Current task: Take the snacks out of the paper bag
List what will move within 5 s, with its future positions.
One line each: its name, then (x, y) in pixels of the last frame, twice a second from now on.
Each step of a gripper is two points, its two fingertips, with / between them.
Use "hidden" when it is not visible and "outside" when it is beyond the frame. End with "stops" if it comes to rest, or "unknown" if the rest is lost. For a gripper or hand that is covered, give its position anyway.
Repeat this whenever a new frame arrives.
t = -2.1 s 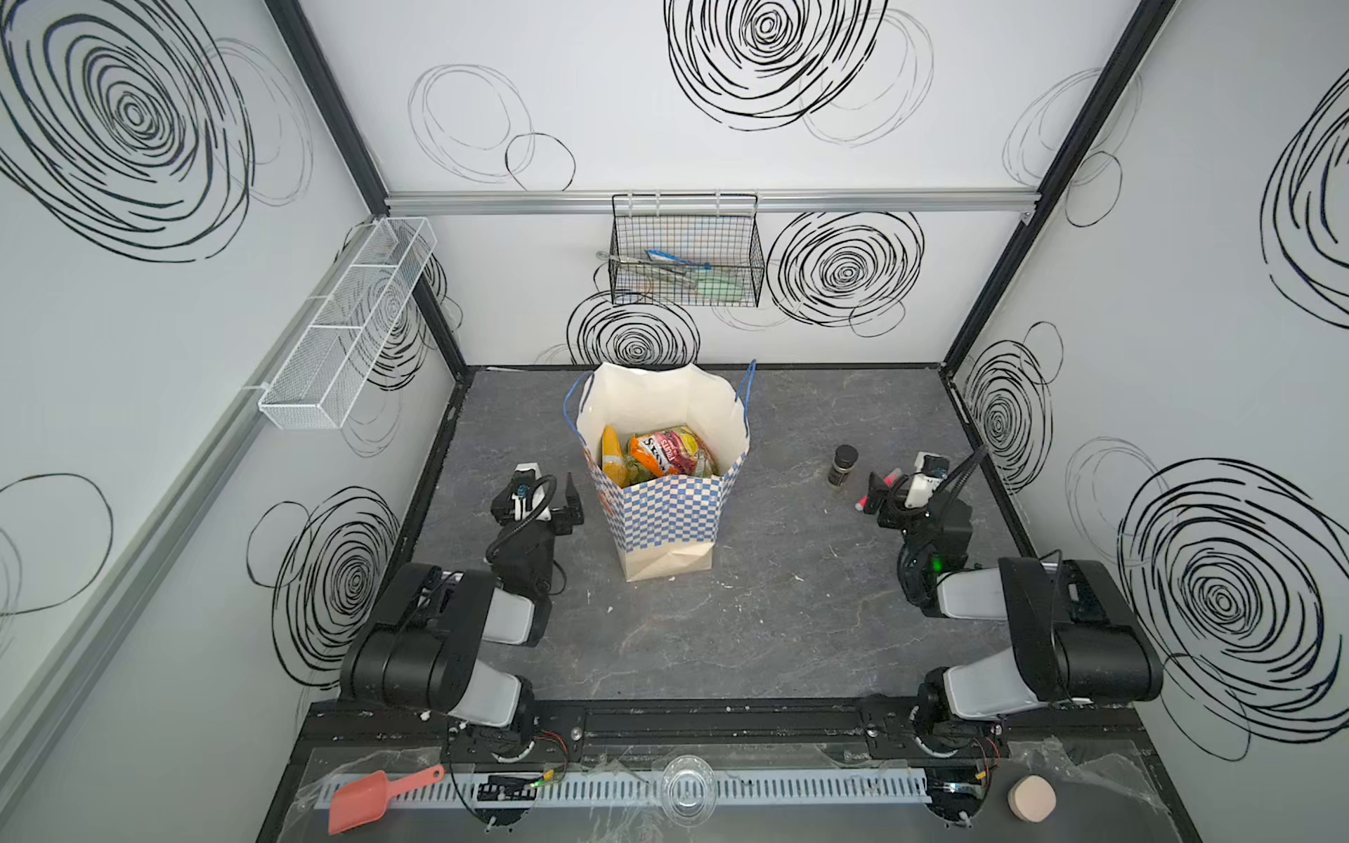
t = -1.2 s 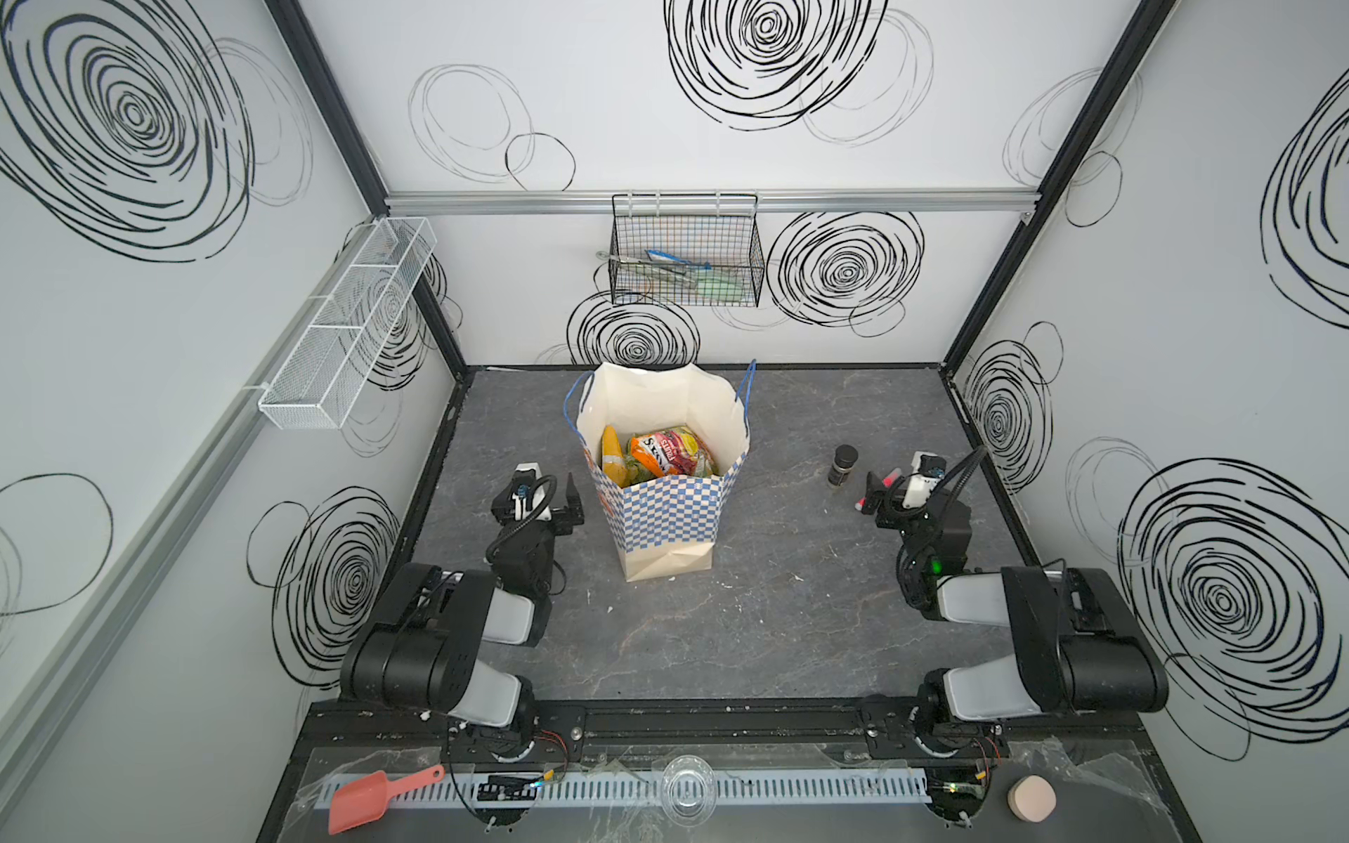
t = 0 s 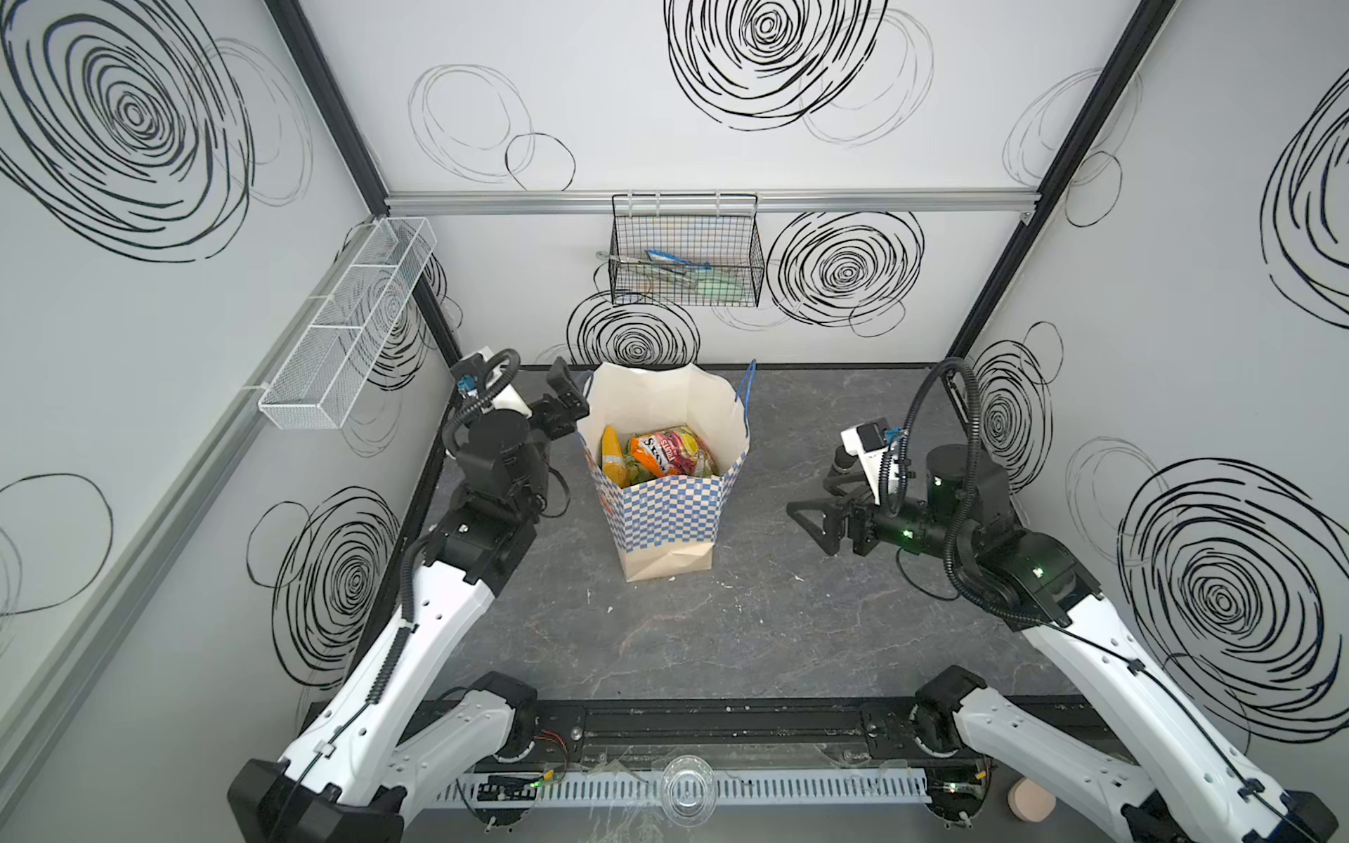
orange candy packet: (666, 451) (666, 451) (666, 451) (667, 451) (670, 451) (670, 446) (668, 427) (669, 406) (672, 387) (739, 387) (814, 436)
robot's left gripper: (508, 385)/(564, 361) (656, 352)/(714, 357) (662, 419)/(705, 426) (646, 456)/(688, 463) (650, 456)/(676, 461) (662, 452)/(663, 452) (660, 427)/(661, 427) (658, 407)/(659, 407) (654, 387)/(654, 387) (698, 373)/(699, 374) (810, 445)/(810, 445)
robot's right gripper: (789, 508)/(824, 484) (782, 526)/(820, 500) (780, 537)/(815, 510) (775, 538)/(810, 513) (773, 538)/(808, 513) (778, 534)/(813, 509) (783, 528)/(820, 505) (785, 517)/(823, 495) (789, 511)/(828, 491) (840, 489)/(882, 476) (913, 476)/(962, 469)

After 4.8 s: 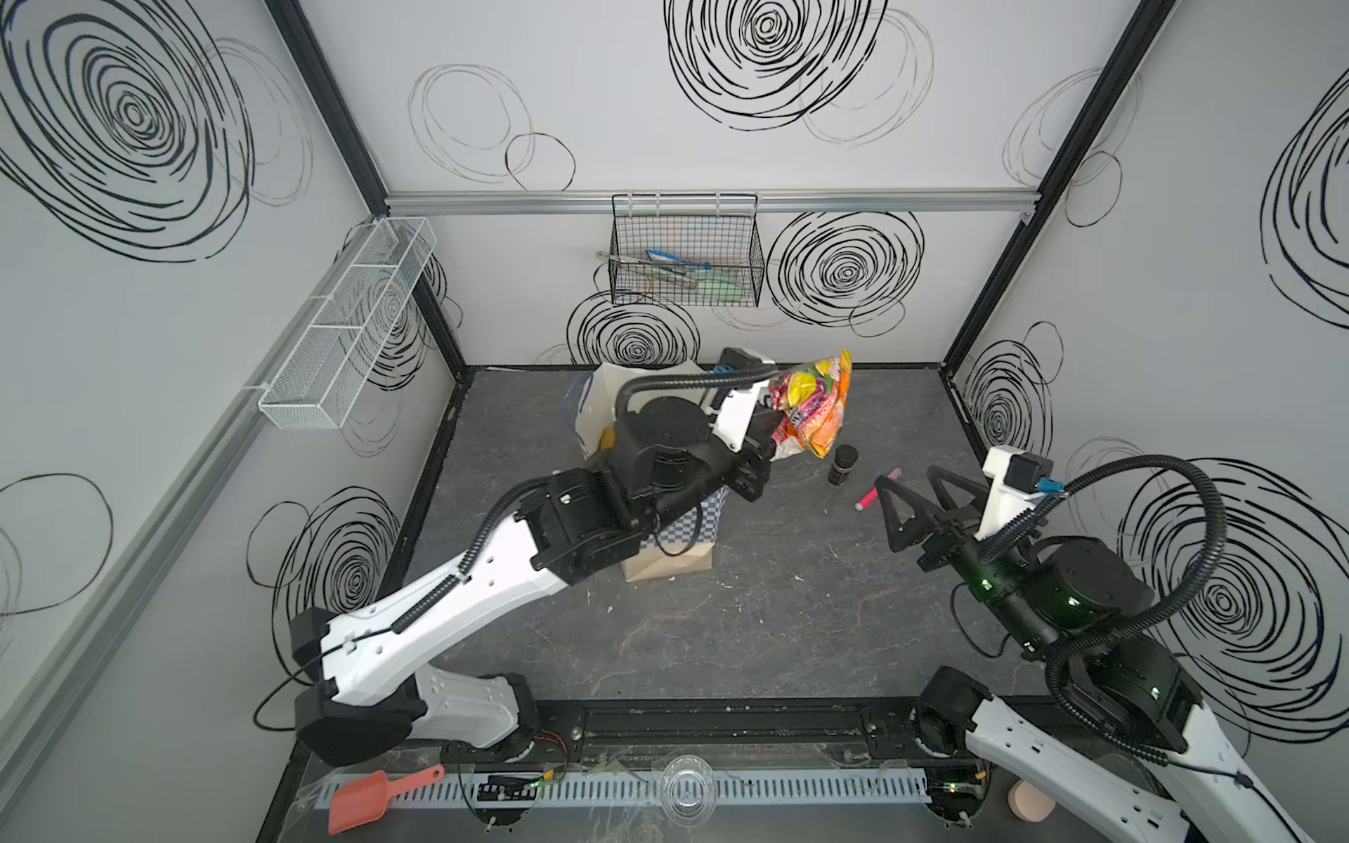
orange candy packet: (807, 407) (828, 493) (816, 544) (807, 548) stops
robot's left gripper: (779, 413)/(780, 413) (811, 491)/(811, 491) (809, 536)/(810, 537) (795, 536)/(815, 551) (808, 474)/(854, 502) (719, 354)/(776, 369) (636, 381)/(684, 385) (656, 438)/(697, 447) (639, 456)/(681, 466) (636, 459)/(674, 467) (654, 456)/(657, 456)
robot's right gripper: (879, 478)/(927, 469) (922, 494)/(972, 492) (865, 545)/(911, 551) (853, 564)/(898, 572) (871, 552)/(909, 556) (870, 543)/(906, 543) (840, 539)/(878, 537) (823, 542)/(861, 538) (791, 523)/(829, 512) stops

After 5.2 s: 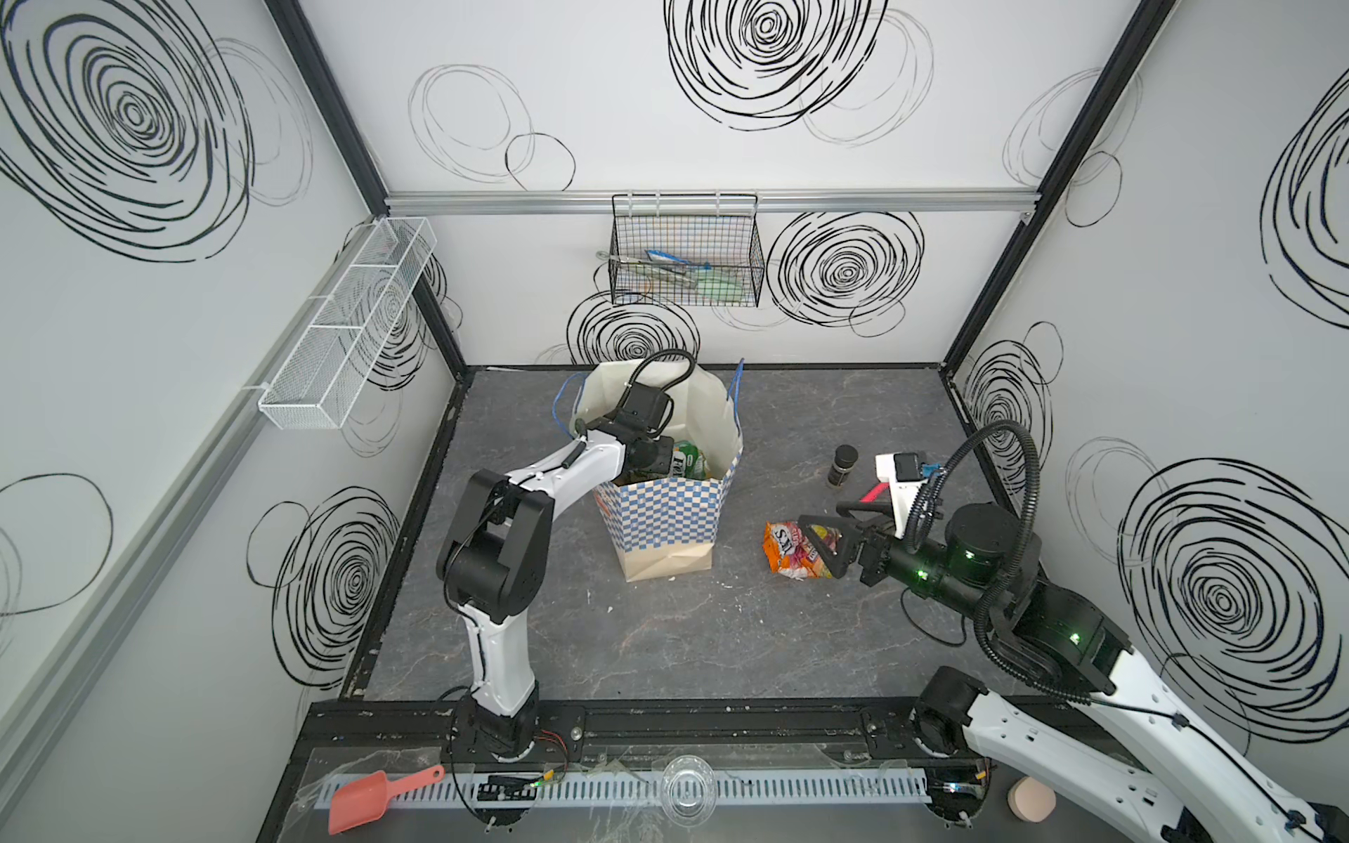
green and yellow candy packet: (664, 462) (662, 455) (658, 444) (661, 431) (671, 412) (714, 400) (764, 500) (776, 617) (757, 611) (750, 596) (750, 596)
robot's left gripper: (655, 456)/(655, 456) (650, 437)/(650, 437) (643, 418)/(643, 418) (645, 407)/(645, 407) (645, 373)/(646, 373) (686, 354)/(686, 354) (760, 493)/(760, 493) (764, 581)/(764, 581) (750, 583)/(750, 583) (737, 566)/(742, 568) (729, 555)/(754, 564)
robot's right gripper: (800, 520)/(836, 506) (799, 518)/(835, 506) (797, 516)/(833, 506) (796, 516)/(831, 506) (796, 513)/(831, 502) (804, 510)/(839, 500) (841, 503)/(884, 498) (859, 507)/(904, 509) (838, 513)/(884, 512) (805, 543)/(845, 541) (803, 551)/(842, 547)

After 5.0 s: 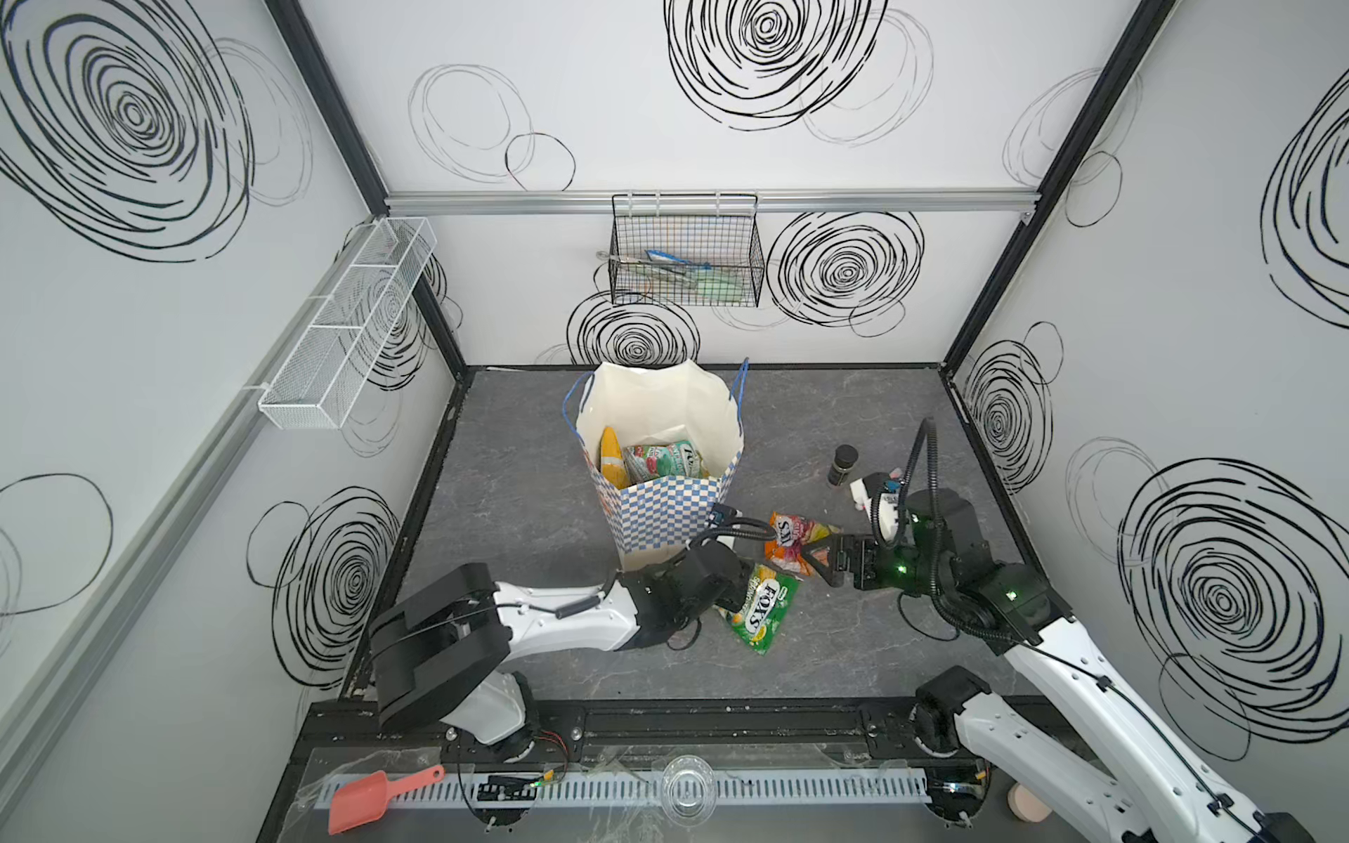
robot's left gripper: (729, 555)/(754, 564) (723, 498)/(759, 511) (652, 386)/(694, 389) (659, 388)/(696, 395) (659, 440)/(693, 450) (650, 468)/(685, 481) (641, 479)/(680, 494) (647, 484)/(676, 494) (658, 486)/(667, 489) (663, 469)/(663, 469) (661, 447)/(661, 447)
robot's right gripper: (803, 551)/(842, 547) (806, 537)/(843, 531) (803, 518)/(839, 512) stops

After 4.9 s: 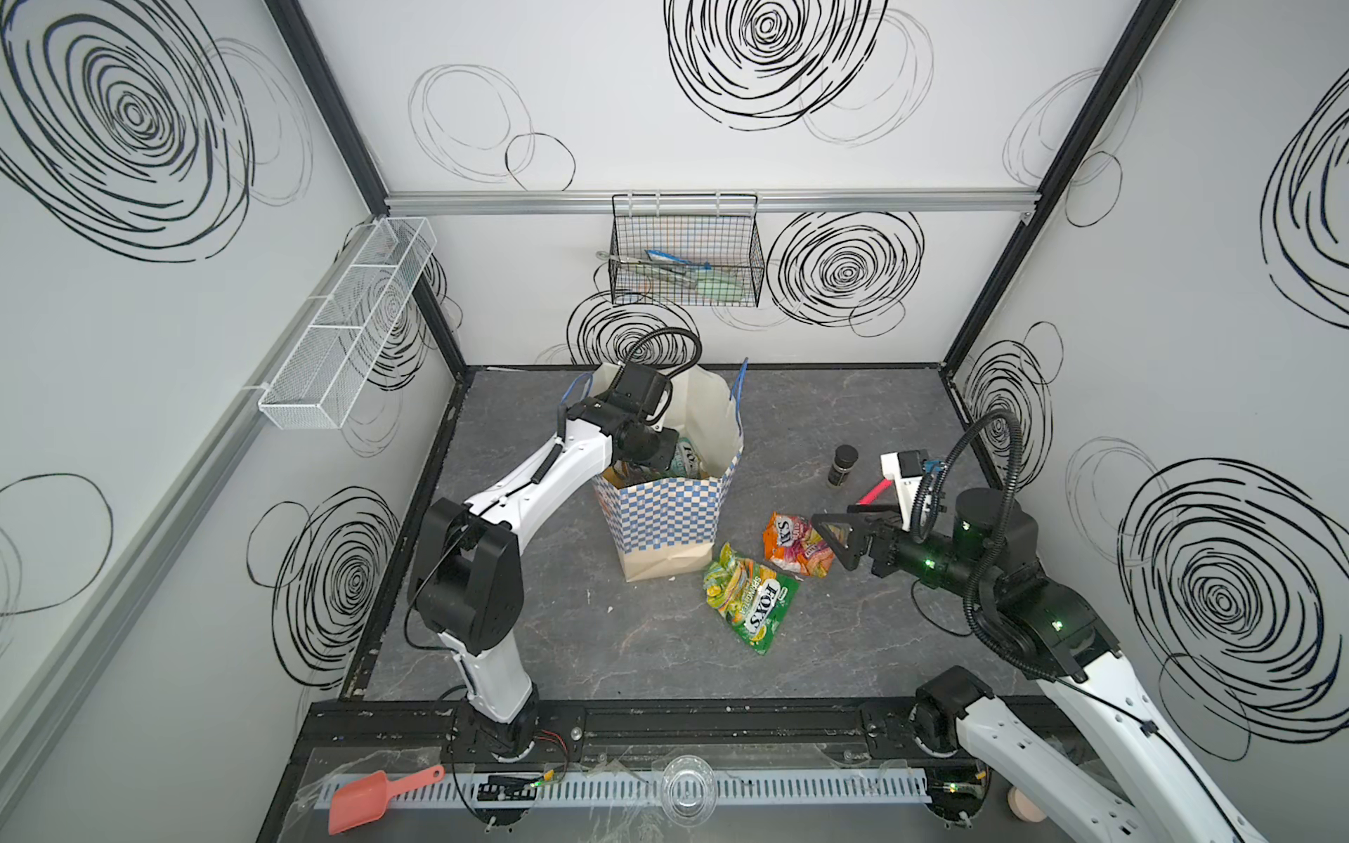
teal candy packet: (662, 464) (662, 464) (662, 464) (662, 464) (662, 464) (662, 464) (664, 464) (664, 457) (662, 424) (663, 388) (663, 356)
robot's left gripper: (662, 451)/(662, 451) (660, 421)/(660, 421) (657, 409)/(660, 409) (634, 443)/(680, 454) (633, 471)/(678, 483) (641, 480)/(673, 488) (658, 481)/(660, 482) (655, 473)/(655, 473) (650, 432)/(650, 432) (646, 398)/(646, 398) (640, 373)/(640, 373)

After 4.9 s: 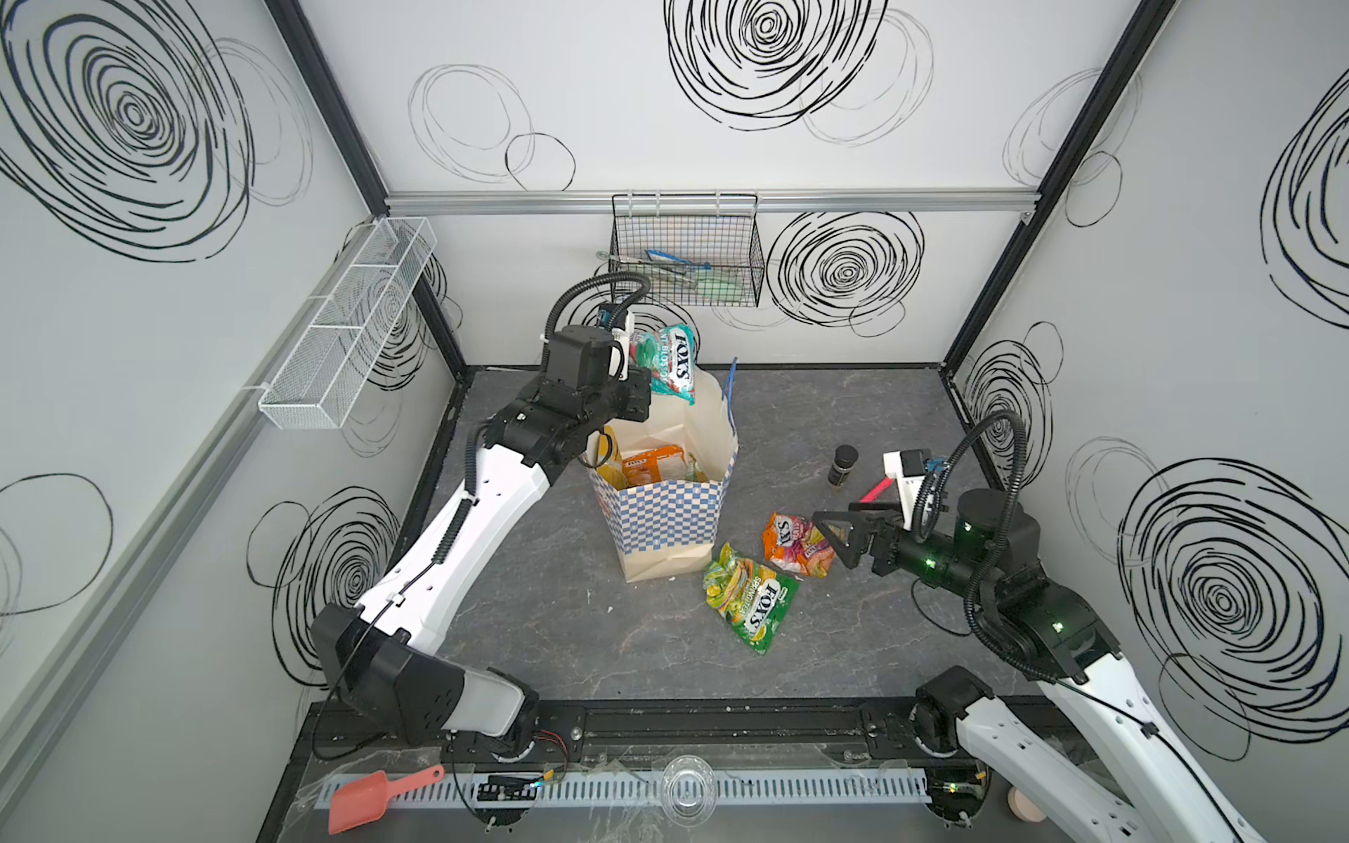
teal candy packet: (660, 362) (677, 331) (795, 369) (836, 396) (808, 445) (771, 489) stops
robot's left gripper: (640, 375)/(640, 375) (657, 350)/(658, 350) (756, 378)/(756, 378) (832, 402)/(832, 402) (795, 450)/(795, 450) (758, 483)/(759, 484) (765, 469)/(776, 477) (750, 361)/(799, 384) (607, 339)/(668, 348) (637, 396)/(687, 407) (649, 441)/(696, 456)
robot's right gripper: (814, 516)/(849, 506) (823, 495)/(857, 485) (854, 480)/(895, 471) (896, 508)/(942, 509) (922, 512)/(971, 519) (918, 518)/(966, 524) (903, 518)/(950, 524) (857, 519)/(899, 521) (802, 527)/(835, 519) (770, 551)/(804, 536) (775, 537)/(809, 521)

